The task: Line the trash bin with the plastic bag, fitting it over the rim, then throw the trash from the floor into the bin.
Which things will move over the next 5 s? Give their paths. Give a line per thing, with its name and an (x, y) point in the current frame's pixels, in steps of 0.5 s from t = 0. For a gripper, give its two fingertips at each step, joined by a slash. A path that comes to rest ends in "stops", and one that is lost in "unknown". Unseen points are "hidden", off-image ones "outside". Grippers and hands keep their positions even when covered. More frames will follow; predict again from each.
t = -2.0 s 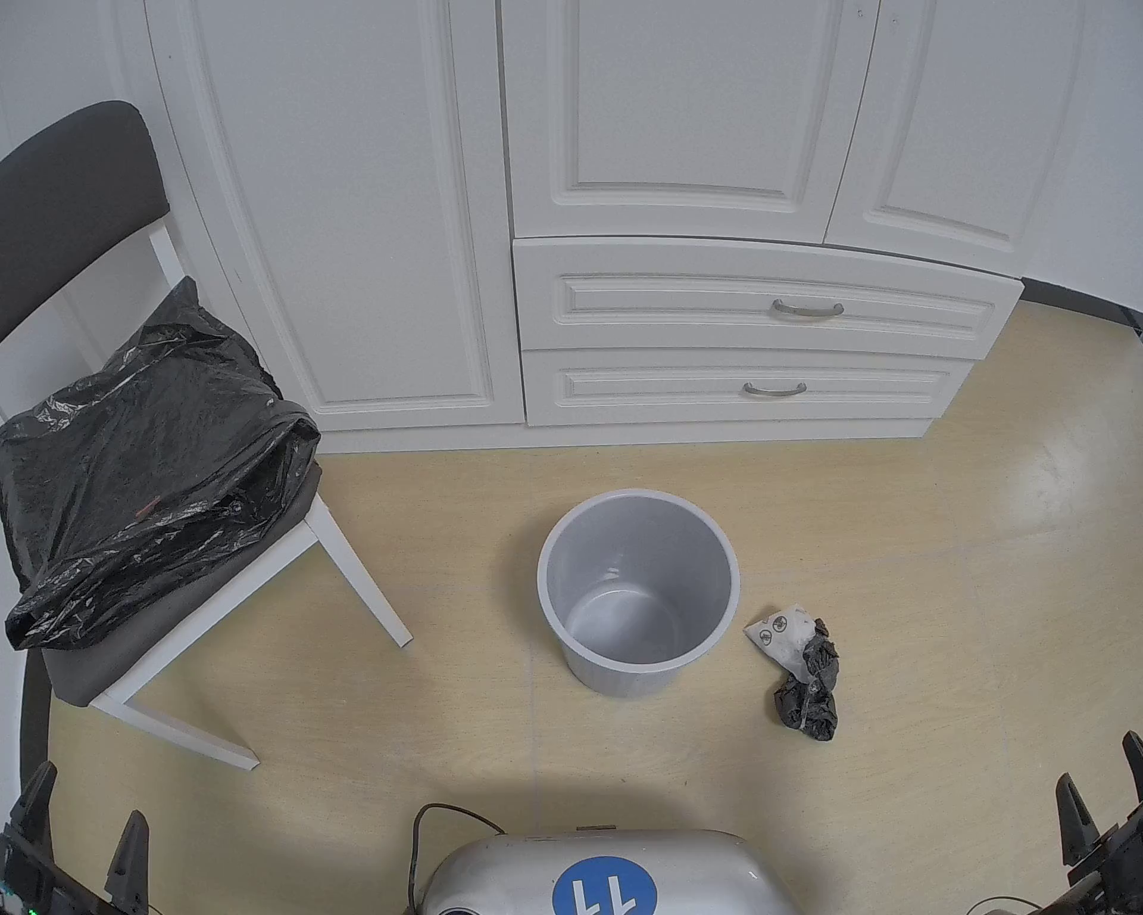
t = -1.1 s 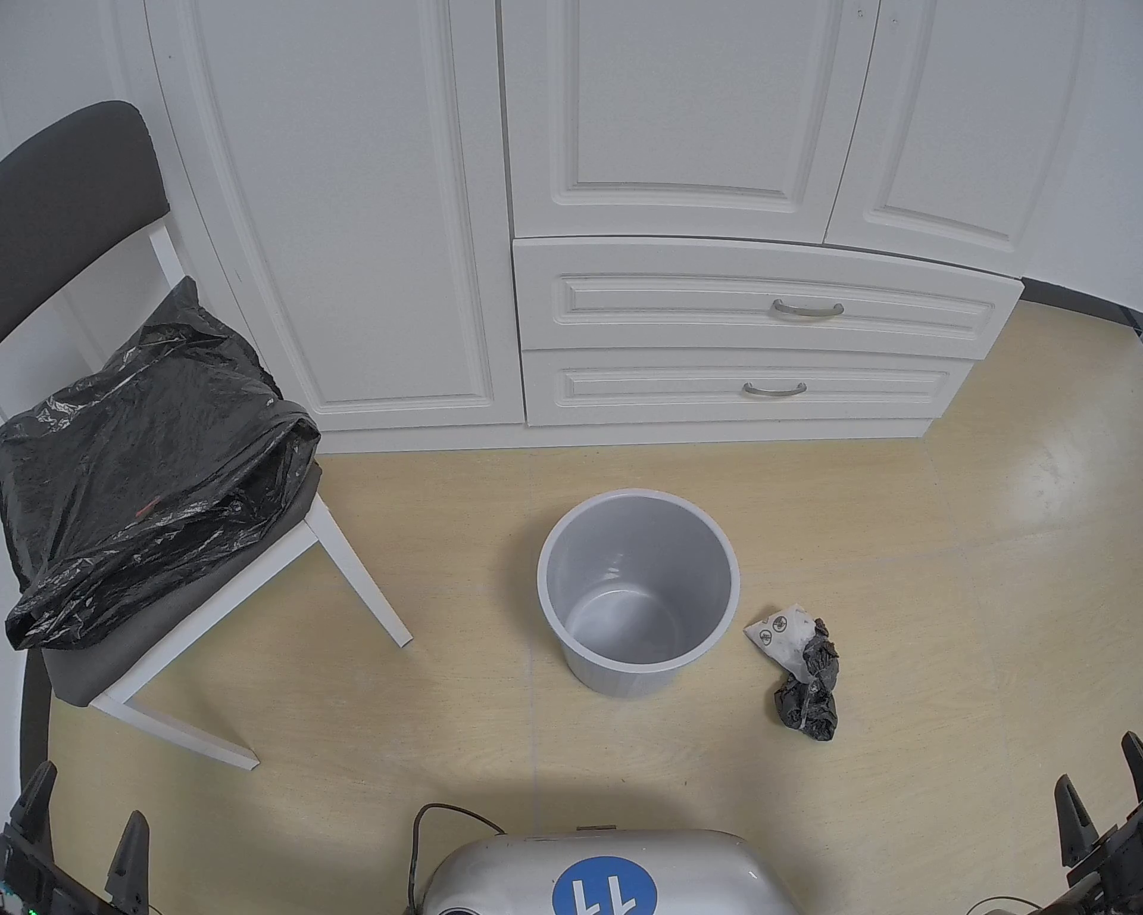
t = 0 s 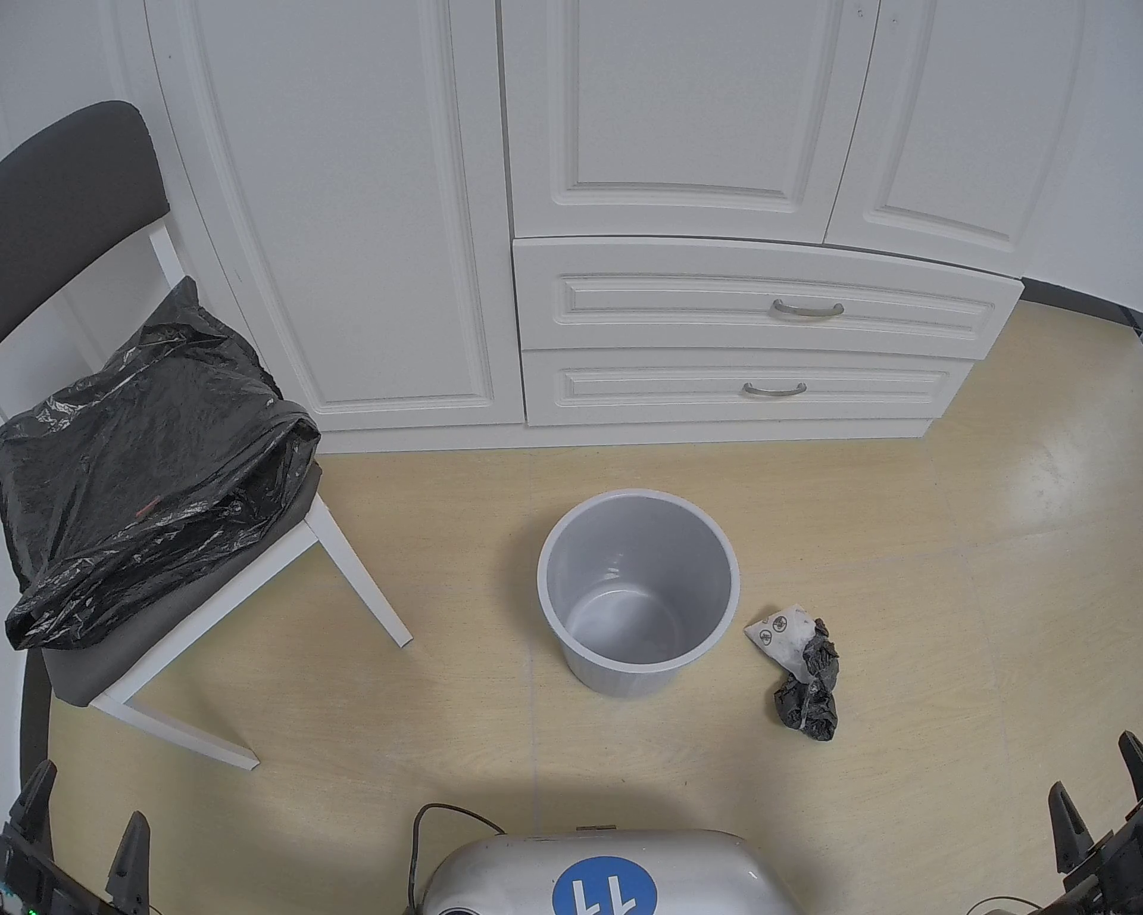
robot's left gripper: (53, 765)/(138, 814) (2, 726)/(67, 760) outside outside/(18, 543) outside/(21, 598) outside/(39, 639) outside/(29, 626) outside/(33, 635) outside/(32, 625) outside/(35, 602) outside/(45, 617)
robot's right gripper: (1058, 786)/(1122, 738) (1092, 756)/outside (1119, 636)/outside (1071, 487)/(1124, 483) (1025, 480)/(1085, 482) (1008, 490)/(1069, 491) (994, 486)/(1056, 490) (994, 481)/(1056, 486) stops

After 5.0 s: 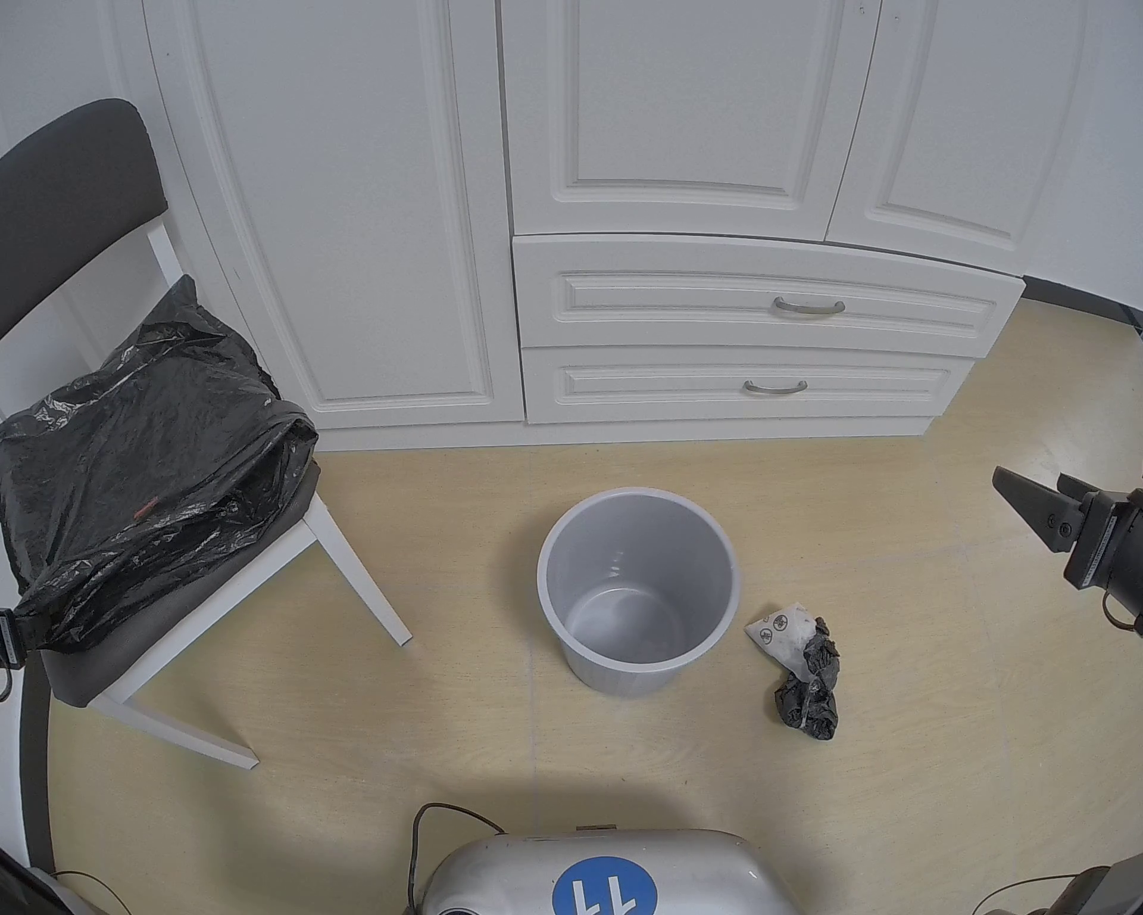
black plastic bag: (148, 468) (146, 468) (159, 469) (201, 480) (264, 524) (299, 551) (288, 536) (276, 500) (265, 484) (266, 480) (271, 477)
robot's left gripper: outside/(45, 617) (9, 617)/(31, 618) (21, 602)/(24, 602) (39, 518)/(42, 518) (13, 470)/(15, 472) outside (14, 416)/(15, 417) (58, 369)/(61, 367) (75, 324)/(79, 321) stops
robot's right gripper: (1000, 474)/(1061, 480) (1001, 474)/(1062, 480) (1002, 483)/(1063, 487) (1002, 488)/(1063, 491) (957, 542)/(1025, 512) (891, 581)/(970, 536) (758, 641)/(861, 568) (576, 692)/(706, 623) (485, 743)/(615, 685) (464, 694)/(593, 661) (477, 616)/(598, 611)

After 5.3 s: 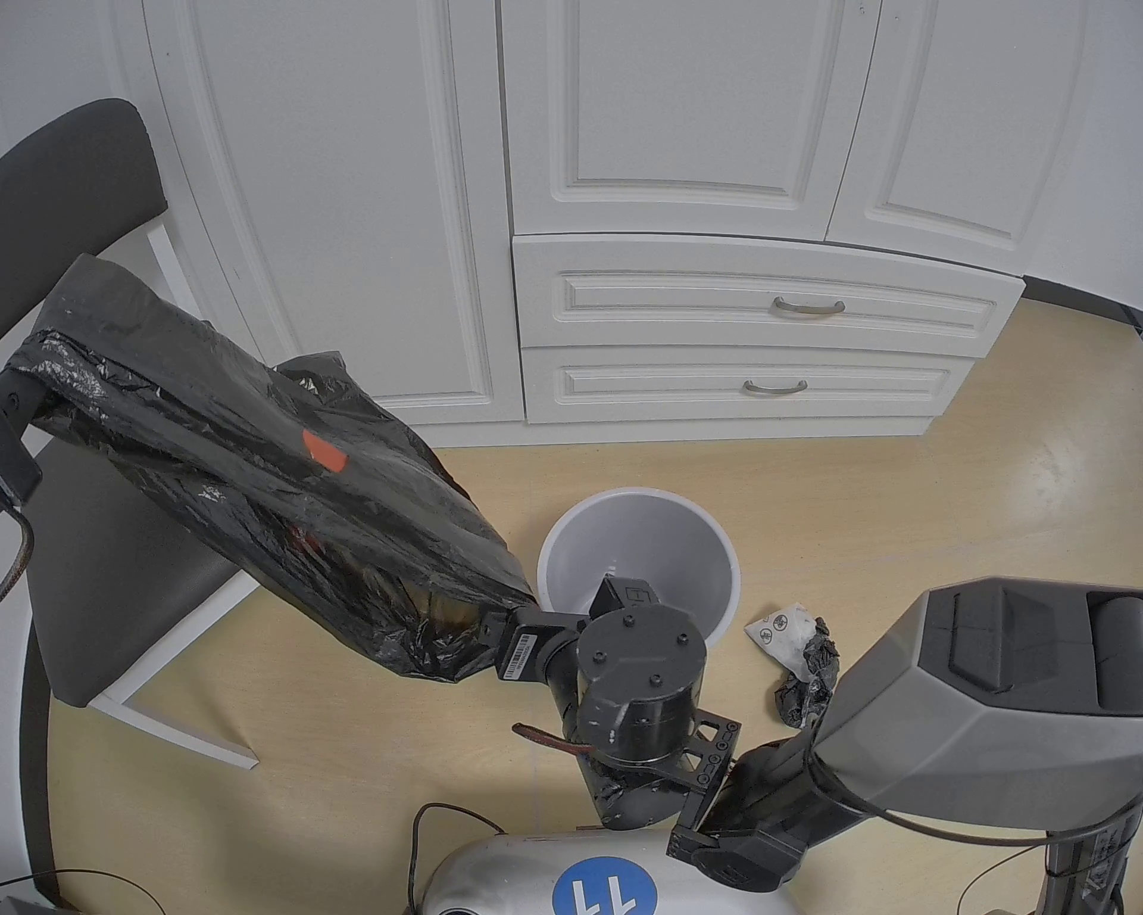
black plastic bag: (273, 475) (297, 477) (342, 483) (482, 509) (621, 547) (668, 586) (647, 593) (624, 570) (620, 565) (616, 560) (616, 554)
robot's left gripper: (75, 321)/(79, 319) (73, 320)/(77, 318) (107, 365)/(111, 364) (213, 485)/(219, 487) (343, 480)/(350, 482) (429, 540)/(436, 543) (509, 562)/(516, 564) (531, 572)/(537, 573) (512, 592)/(540, 598) (487, 607)/(579, 634) (514, 625)/(605, 657)
robot's right gripper: (491, 567)/(605, 580) (502, 567)/(596, 580) (581, 515)/(588, 515) (768, 443)/(774, 442) (910, 513)/(915, 510) (879, 576)/(884, 571) (756, 556)/(762, 553) (646, 562)/(652, 561) (629, 556)/(635, 556) (603, 543)/(608, 543) (574, 556)/(579, 556)

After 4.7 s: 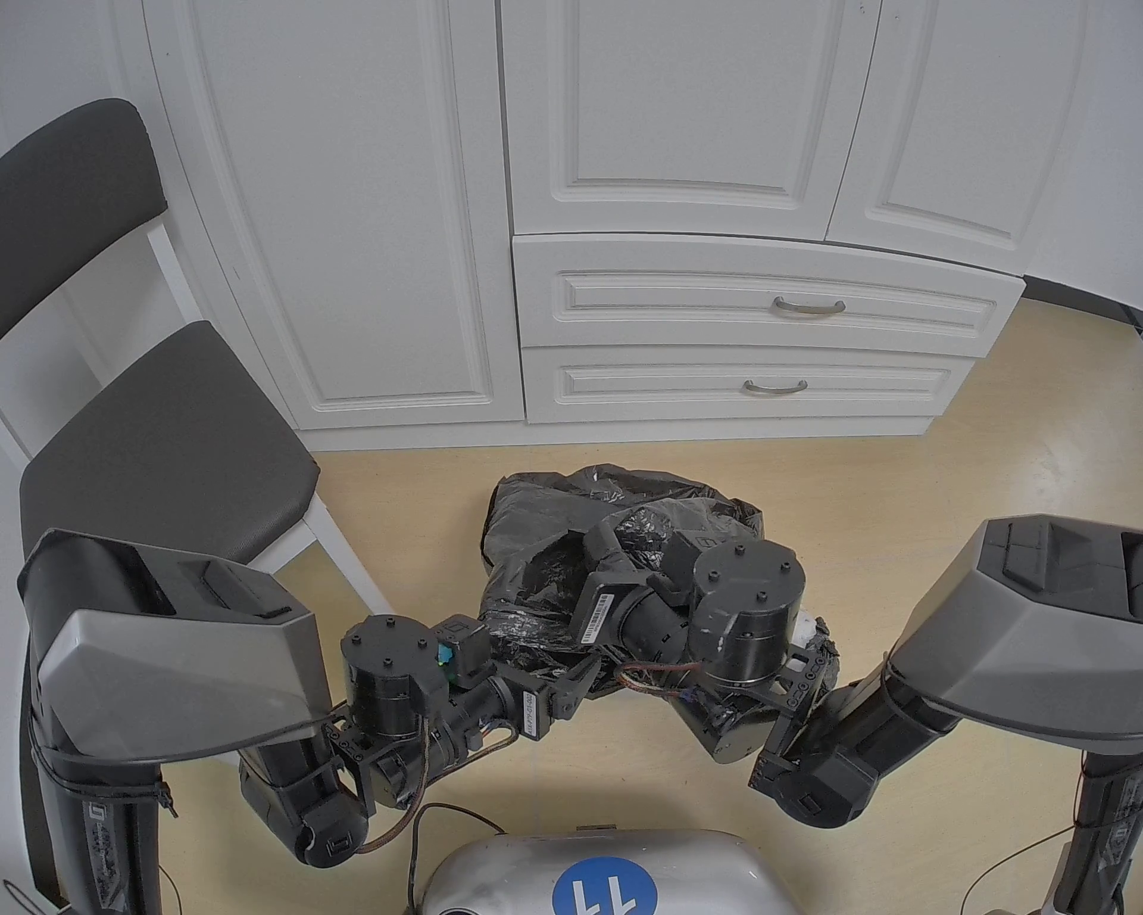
black plastic bag: (614, 558) (618, 552) (620, 549) (620, 549) (620, 550) (616, 556) (613, 557) (606, 547) (601, 540) stops
robot's left gripper: (503, 624)/(594, 657) (534, 622)/(628, 650) (543, 598)/(638, 615) (550, 603)/(623, 614) (581, 611)/(586, 612) (590, 627)/(598, 628) (559, 632)/(653, 649) (576, 617)/(670, 629) (595, 606)/(633, 608) (605, 607)/(611, 608) (602, 604)/(608, 605)
robot's right gripper: (593, 547)/(598, 547) (564, 547)/(569, 548) (556, 536)/(561, 537) (556, 531)/(561, 532) (560, 534)/(565, 534) (556, 529)/(561, 530) (549, 530)/(555, 531) (531, 534)/(537, 535) (534, 530)/(539, 531) (575, 507)/(581, 508) (547, 505)/(650, 521)

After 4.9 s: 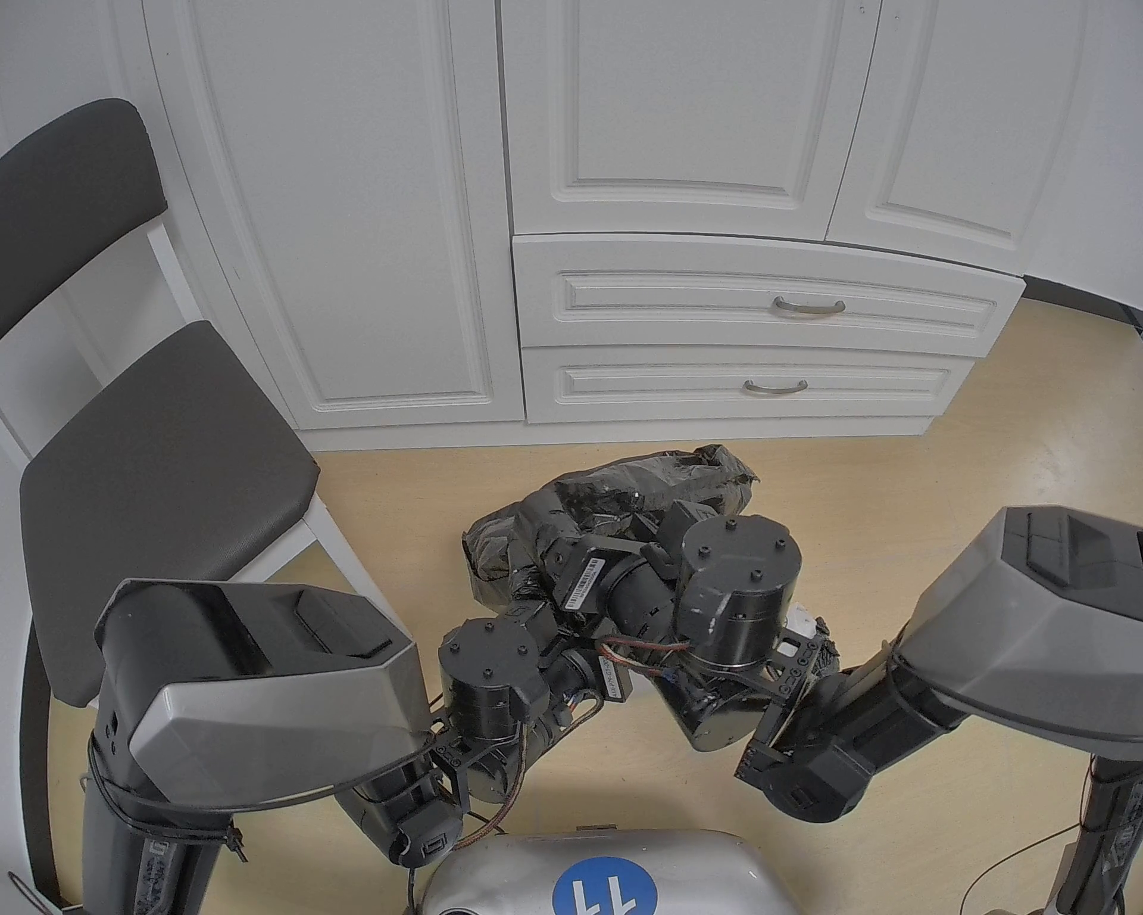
black plastic bag: (597, 534) (593, 527) (613, 493) (635, 449) (657, 405) (667, 405) (669, 434) (671, 462) (684, 472) (684, 495) (639, 574)
robot's left gripper: (604, 606)/(609, 607) (599, 596)/(605, 596) (617, 564)/(623, 565) (632, 597)/(639, 600) (643, 474)/(650, 474) (646, 485)/(653, 484) (662, 490)/(669, 490) (690, 519)/(696, 519) (712, 528)/(718, 527) (697, 556)/(702, 556) (618, 646)/(623, 646)
robot's right gripper: (545, 504)/(634, 520) (634, 503)/(739, 507) (769, 475)/(868, 465) (900, 455)/(973, 438) (913, 474)/(980, 458) (885, 475)/(955, 462) (918, 457)/(921, 456) (921, 388)/(925, 389) (915, 386)/(918, 387) (914, 383)/(917, 384) (863, 379)/(867, 380)

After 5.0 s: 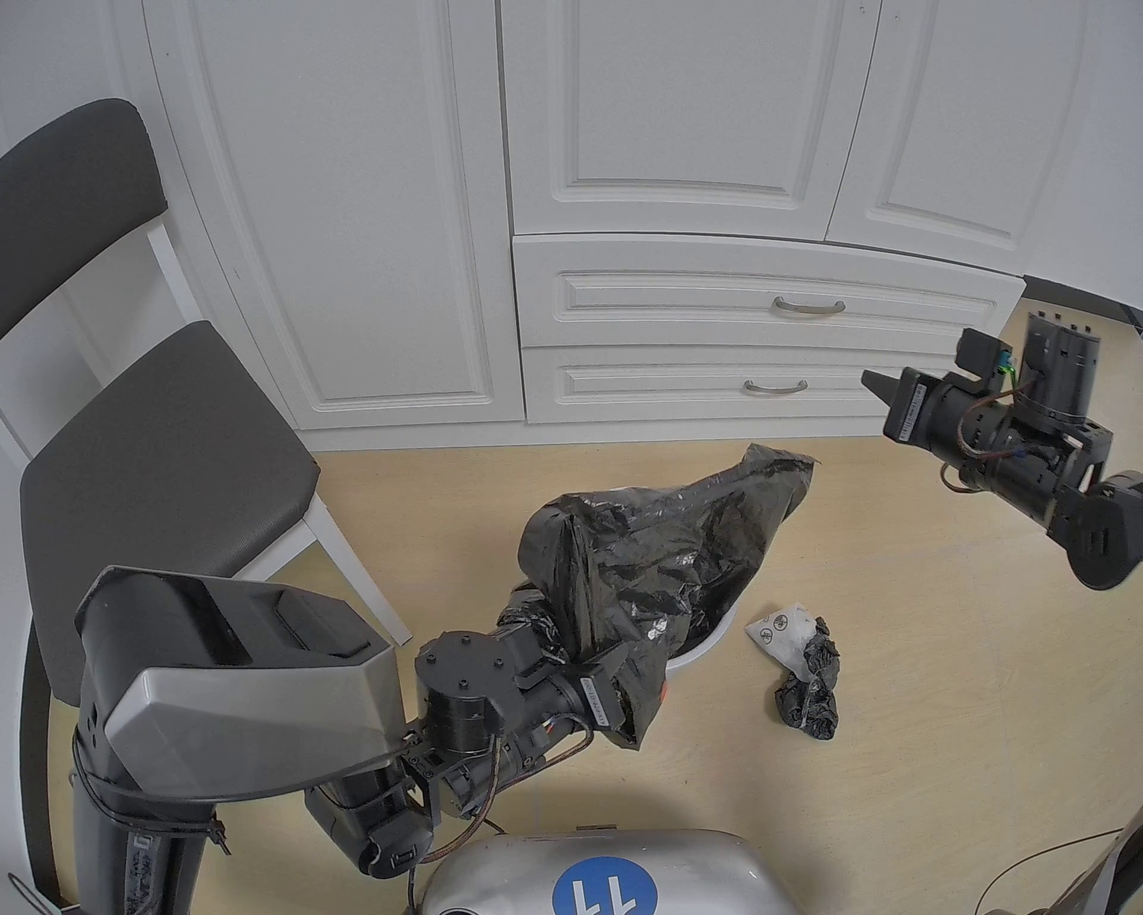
black plastic bag: (639, 574) (618, 562) (606, 564) (602, 574) (595, 581) (589, 588) (603, 585) (620, 584) (633, 573) (645, 560) (653, 571)
robot's left gripper: (618, 646)/(623, 646) (565, 629)/(569, 628) (564, 625)/(569, 624) (561, 621)/(565, 620) (543, 608)/(548, 607) (561, 618)/(566, 617) (603, 607)/(607, 607) (612, 618)/(618, 618) (630, 619)/(636, 620) (640, 581)/(645, 583) (650, 587)/(655, 589)
robot's right gripper: (863, 379)/(867, 380) (794, 440)/(797, 441) (772, 431)/(775, 433) (734, 508)/(737, 509) (666, 567)/(669, 568) (641, 583)/(644, 585) (656, 571)/(660, 573) (739, 498)/(742, 500) (825, 434)/(828, 436) (915, 411)/(918, 411) (1043, 452)/(1046, 449)

